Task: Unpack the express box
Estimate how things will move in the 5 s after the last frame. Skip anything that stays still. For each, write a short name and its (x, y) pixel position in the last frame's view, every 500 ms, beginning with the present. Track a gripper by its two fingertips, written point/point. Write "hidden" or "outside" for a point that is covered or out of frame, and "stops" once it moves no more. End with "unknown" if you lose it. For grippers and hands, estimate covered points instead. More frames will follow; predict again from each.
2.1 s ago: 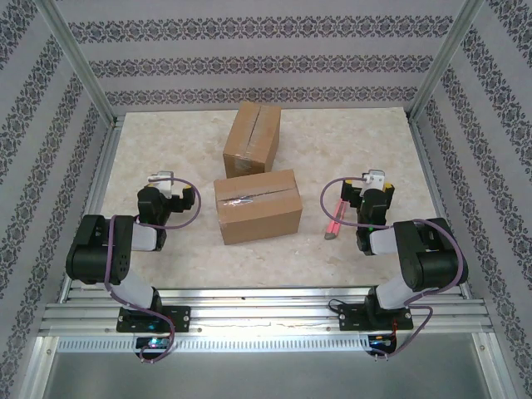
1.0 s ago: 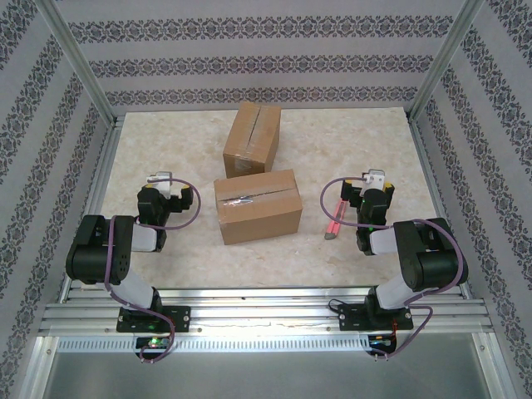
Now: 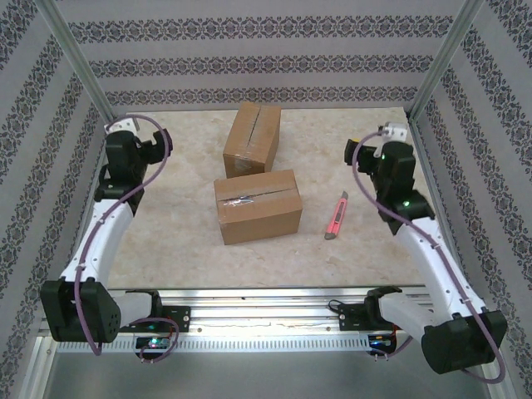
taped brown cardboard box: (258, 206) (258, 206) (258, 206) (261, 205) (258, 205) (256, 207) (253, 209) (252, 210) (252, 211) (250, 214) (248, 214)
robot's left gripper: (130, 143)/(161, 134) (151, 185)/(181, 171) (176, 216)/(202, 202) (205, 197)/(229, 187) (216, 192)/(239, 182) (217, 189)/(240, 180) (217, 167)/(243, 161) (195, 185)/(223, 180) (209, 212)/(231, 200) (214, 204)/(235, 192) (214, 202)/(235, 190)
robot's right gripper: (355, 141)/(389, 146) (314, 187)/(343, 185) (295, 190)/(321, 192) (277, 191)/(302, 197) (274, 189)/(296, 197) (269, 210)/(291, 217) (267, 215)/(291, 222) (286, 185)/(311, 188) (269, 188)/(292, 185) (253, 206)/(274, 203) (258, 191)/(282, 191)

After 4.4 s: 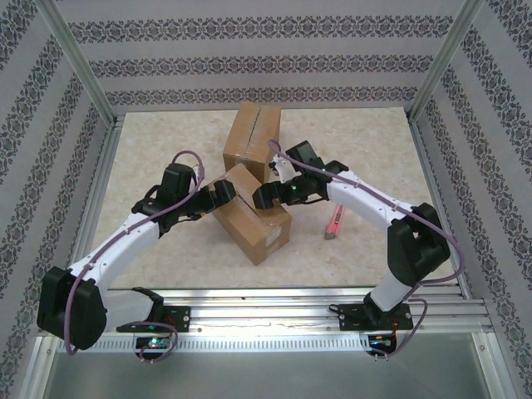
pink utility knife: (337, 217) (337, 217) (337, 217) (337, 217) (337, 217) (338, 217) (330, 201) (323, 185) (304, 178) (292, 182) (287, 180)
robot's left gripper: (213, 205)/(235, 193) (215, 203)/(235, 191) (205, 203)/(228, 192) (197, 207)/(223, 199) (196, 207)/(222, 199) (196, 207)/(223, 200) (195, 208)/(222, 201) (204, 190)/(232, 189) (256, 176)/(282, 180) (271, 172)/(294, 174) (283, 167)/(294, 167)
robot's right gripper: (255, 204)/(276, 201) (255, 197)/(278, 196) (298, 188)/(325, 195) (324, 224)/(349, 234) (328, 229)/(346, 236) (330, 228)/(341, 232) (331, 229)/(339, 231) (328, 208)/(337, 211) (302, 204)/(311, 203) (289, 206)/(297, 204) (285, 204)/(292, 202)

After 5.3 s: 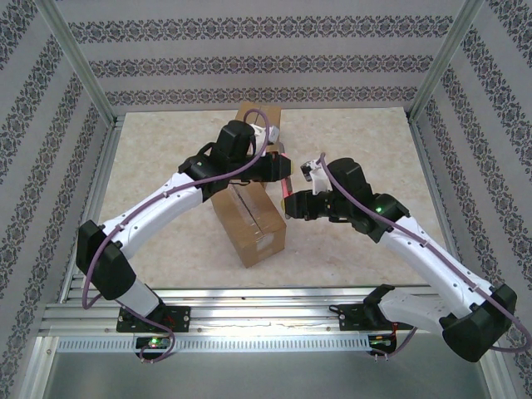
pink utility knife: (285, 180) (284, 176) (283, 168) (283, 158) (280, 152) (278, 148) (280, 146) (281, 139) (277, 147) (273, 160) (268, 168)
robot's left gripper: (290, 168)/(292, 168) (289, 168)/(291, 168) (291, 151)/(293, 151) (285, 141)/(286, 141) (282, 136)/(282, 136) (281, 134)/(282, 134) (280, 133)/(282, 133) (239, 138)/(256, 139) (211, 202)/(211, 202) (229, 244)/(229, 244) (247, 245)/(247, 245)
robot's right gripper: (283, 204)/(291, 202) (278, 198)/(296, 196) (283, 191)/(292, 189) (290, 182)/(293, 179) (288, 176)/(290, 174) (286, 171)/(287, 170) (287, 169)/(287, 169) (290, 162)/(292, 161) (284, 171)/(287, 170) (283, 177)/(287, 176) (276, 181)/(280, 179)

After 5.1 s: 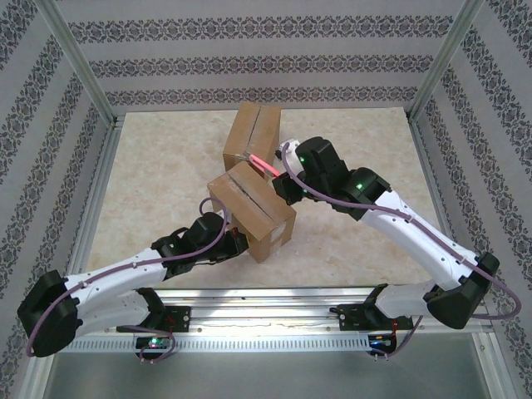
pink utility knife: (268, 170) (268, 174) (261, 178) (252, 179) (251, 179) (251, 182) (249, 184) (247, 186) stops
robot's left gripper: (248, 243)/(248, 243) (251, 237)/(251, 237) (226, 232)/(229, 231) (217, 211)/(231, 200) (223, 216)/(237, 204) stops
robot's right gripper: (276, 182)/(280, 180) (276, 186)/(280, 184) (270, 191)/(273, 188) (262, 190)/(265, 187) (261, 190)/(265, 187) (263, 194)/(266, 192) (259, 198)/(262, 195) (254, 199)/(257, 196) stops

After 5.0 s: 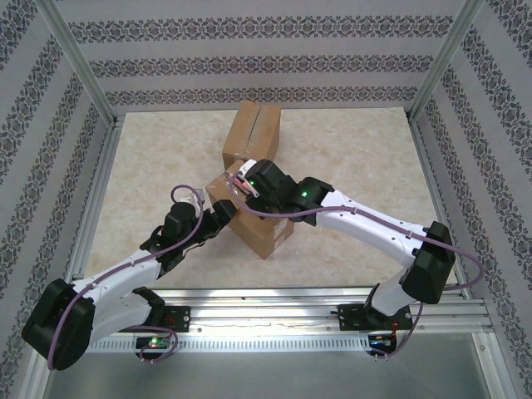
pink utility knife: (244, 188) (244, 188) (244, 189) (244, 189) (245, 190) (248, 195) (256, 204) (265, 213) (275, 221) (286, 229) (313, 219)
robot's right gripper: (253, 197)/(257, 194) (251, 199)/(255, 196) (252, 198)/(255, 195) (252, 199)/(255, 196) (254, 199)/(258, 197) (257, 207)/(261, 204) (268, 216)/(272, 213) (280, 225)/(284, 222) (288, 236)/(292, 234) (300, 244)/(304, 242) (314, 243)/(319, 240)

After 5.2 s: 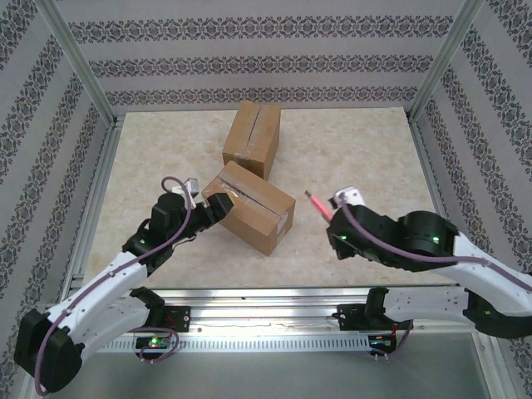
taped brown cardboard box: (249, 208) (251, 207) (252, 206) (254, 203) (256, 199) stops
pink utility knife: (326, 214) (311, 210) (296, 207) (301, 198) (311, 187) (307, 175) (299, 163) (291, 151) (290, 152) (291, 153) (293, 156)
robot's left gripper: (220, 209)/(233, 200) (187, 182)/(206, 176) (190, 189)/(206, 184) (192, 194)/(207, 188) (192, 207)/(210, 200) (199, 188)/(221, 185) (268, 169)/(277, 181) (291, 145)/(297, 156) (294, 141)/(296, 145) (295, 141)/(296, 142) (297, 145)/(297, 146)
robot's right gripper: (332, 230)/(336, 229) (324, 216)/(328, 215) (302, 210)/(306, 210) (301, 187)/(305, 187) (310, 185)/(314, 185) (326, 184)/(329, 184) (309, 171)/(311, 170) (297, 178)/(298, 177) (296, 178)/(297, 177) (296, 178)/(297, 177) (291, 186)/(293, 180)

